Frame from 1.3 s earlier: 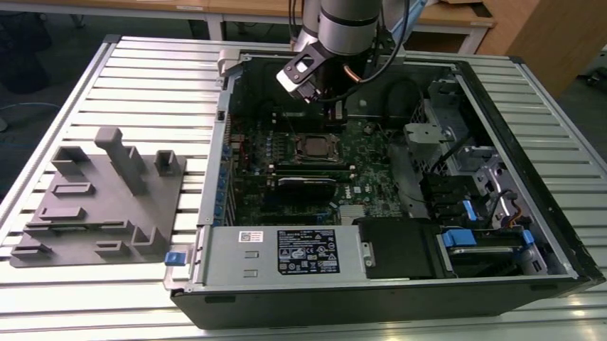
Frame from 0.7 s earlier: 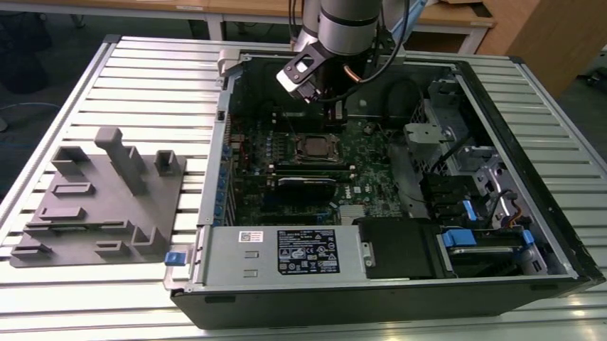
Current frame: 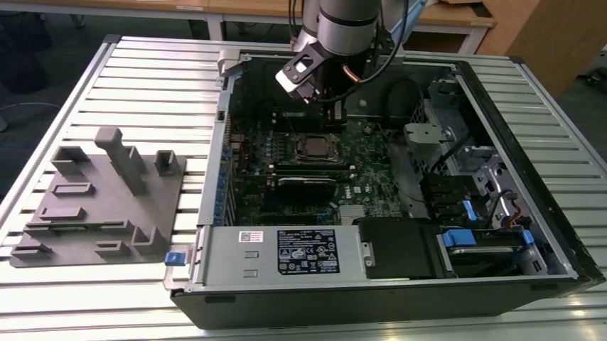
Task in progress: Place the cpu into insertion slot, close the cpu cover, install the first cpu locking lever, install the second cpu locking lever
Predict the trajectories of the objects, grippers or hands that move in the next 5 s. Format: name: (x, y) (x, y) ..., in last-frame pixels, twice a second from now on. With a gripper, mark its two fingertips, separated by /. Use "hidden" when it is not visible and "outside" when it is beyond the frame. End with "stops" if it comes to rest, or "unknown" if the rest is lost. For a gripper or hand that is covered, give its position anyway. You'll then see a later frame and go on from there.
gripper: (328, 131)/(328, 131) (326, 132)/(326, 132) (323, 136)/(323, 135) (322, 139)/(322, 139) stops

